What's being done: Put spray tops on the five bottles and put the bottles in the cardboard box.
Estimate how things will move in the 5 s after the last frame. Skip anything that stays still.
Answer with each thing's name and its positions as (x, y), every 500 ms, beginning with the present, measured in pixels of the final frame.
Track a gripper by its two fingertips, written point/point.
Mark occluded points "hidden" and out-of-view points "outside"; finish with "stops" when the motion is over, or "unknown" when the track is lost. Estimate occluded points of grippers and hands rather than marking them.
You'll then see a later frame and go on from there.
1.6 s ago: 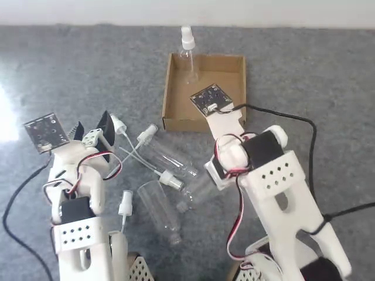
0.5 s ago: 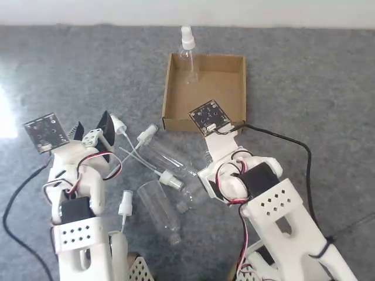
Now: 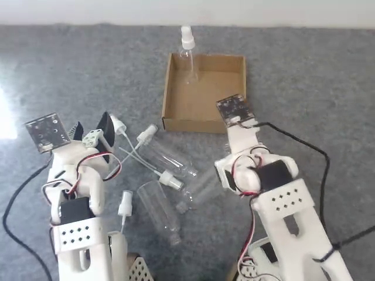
clear plastic bottle: (237, 170) (241, 169) (245, 169) stops
white spray top: (124, 213) (124, 213) (124, 213) (124, 213) (123, 213) (121, 214) (111, 211) (107, 199) (102, 188) (99, 177) (102, 166)
left gripper: (79, 122)/(106, 112) (82, 136)/(110, 129) (86, 151)/(115, 146) (93, 166)/(120, 164) (101, 181)/(126, 183) (109, 196)/(131, 201) (109, 196)/(126, 202) (105, 185)/(119, 190) (100, 172)/(114, 177) (98, 158)/(112, 161) (100, 145)/(115, 147)
right gripper: (221, 166)/(247, 156) (224, 162)/(251, 154) (226, 158)/(255, 151) stops

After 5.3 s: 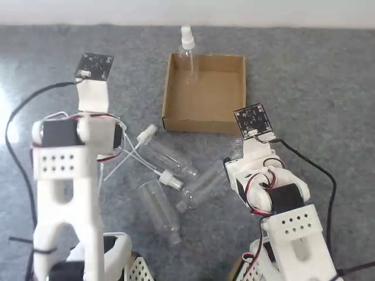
clear plastic bottle: (245, 170) (246, 168) (243, 166) (240, 164) (238, 165) (230, 170) (219, 174) (219, 175) (219, 175) (225, 173) (229, 171)
white spray top: (103, 159) (108, 154) (111, 138) (126, 108) (143, 96) (155, 96) (175, 104) (188, 112) (205, 125) (216, 137) (222, 143)
left gripper: (101, 138)/(117, 139) (105, 124)/(121, 122) (101, 105)/(116, 104) (118, 73)/(131, 74) (132, 58)/(144, 58) (145, 58)/(157, 59) (167, 64)/(180, 67) (184, 71)/(195, 74) (206, 87)/(217, 90) (218, 101)/(229, 105) (224, 111)/(235, 115)
right gripper: (226, 159)/(255, 152) (227, 157)/(256, 150) (224, 157)/(253, 149) (220, 159)/(248, 149) (219, 160)/(246, 149) (212, 165)/(238, 151) (203, 172)/(226, 156) (202, 174)/(226, 157) (202, 174)/(226, 157) (207, 170)/(232, 155) (211, 167)/(236, 153)

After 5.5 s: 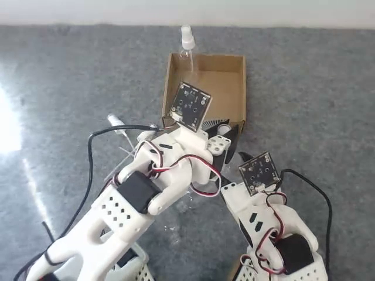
clear plastic bottle: (231, 170) (235, 168) (236, 168) (241, 164) (248, 158) (255, 153) (250, 152) (246, 141) (246, 123) (236, 103) (226, 87)
white spray top: (227, 149) (231, 152) (232, 152) (238, 146) (244, 139) (251, 131) (246, 132) (243, 123) (247, 106) (237, 84) (225, 67)
left gripper: (229, 119)/(239, 124) (229, 121)/(250, 132) (217, 117)/(242, 128) (177, 116)/(202, 121) (131, 118)/(155, 115) (84, 119)/(108, 108) (90, 129)/(114, 120) (91, 128)/(115, 121) (91, 127)/(115, 121) (87, 127)/(110, 119) (84, 126)/(107, 118)
right gripper: (214, 165)/(239, 152) (219, 162)/(245, 150) (220, 162)/(247, 150) (225, 154)/(252, 144) (231, 145)/(259, 136) (237, 135)/(266, 129) (232, 136)/(260, 129) (227, 123)/(256, 114) (227, 106)/(258, 98) (218, 87)/(248, 81) (208, 71)/(237, 68)

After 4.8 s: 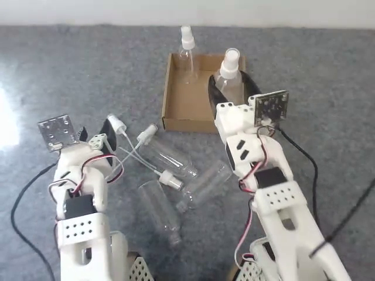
clear plastic bottle: (229, 91) (220, 80) (219, 71) (219, 68) (221, 69) (223, 69) (225, 68) (227, 67) (231, 64) (231, 67) (231, 67)
white spray top: (230, 71) (219, 60) (217, 51) (218, 48) (220, 50) (222, 51) (225, 50) (228, 49) (233, 43) (233, 46) (233, 47)
right gripper: (212, 75)/(241, 71) (204, 66)/(231, 63) (204, 56)/(230, 55) (205, 53)/(231, 52) (207, 53)/(232, 52) (210, 53)/(235, 53) (212, 55)/(239, 56) (214, 56)/(243, 58) (214, 60)/(246, 60) (218, 62)/(248, 62) (221, 66)/(251, 66)

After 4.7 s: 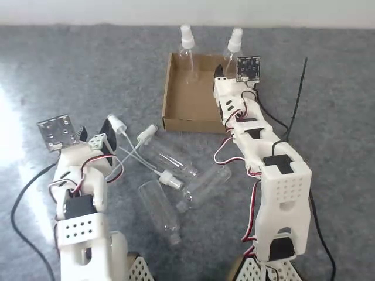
left gripper: (84, 126)/(107, 118) (84, 126)/(107, 118) (82, 127)/(106, 118) (80, 127)/(103, 119) (77, 128)/(100, 119) (75, 128)/(98, 119) (73, 127)/(95, 118) (68, 128)/(91, 118) stops
right gripper: (220, 64)/(250, 64) (221, 68)/(252, 67) (222, 80)/(253, 77) (221, 97)/(253, 91) (221, 115)/(253, 106) (212, 145)/(242, 127) (202, 178)/(228, 149) (198, 195)/(219, 148) (198, 203)/(208, 150) (202, 200)/(210, 153) (207, 194)/(216, 155)

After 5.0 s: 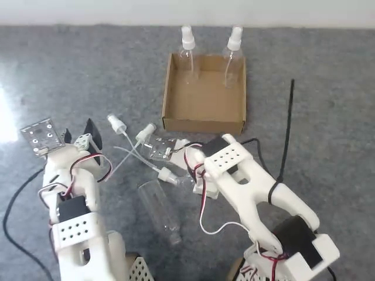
clear plastic bottle: (210, 180) (216, 178) (221, 176) hidden hidden hidden hidden hidden hidden hidden hidden
right gripper: (207, 194)/(216, 155) (216, 196)/(224, 157) (223, 197)/(230, 158) (210, 190)/(221, 155) (202, 187)/(216, 153) (203, 191)/(216, 157) (203, 193)/(216, 160) (203, 194)/(216, 164) (204, 196)/(214, 172) (205, 196)/(217, 175) (200, 184)/(215, 165)

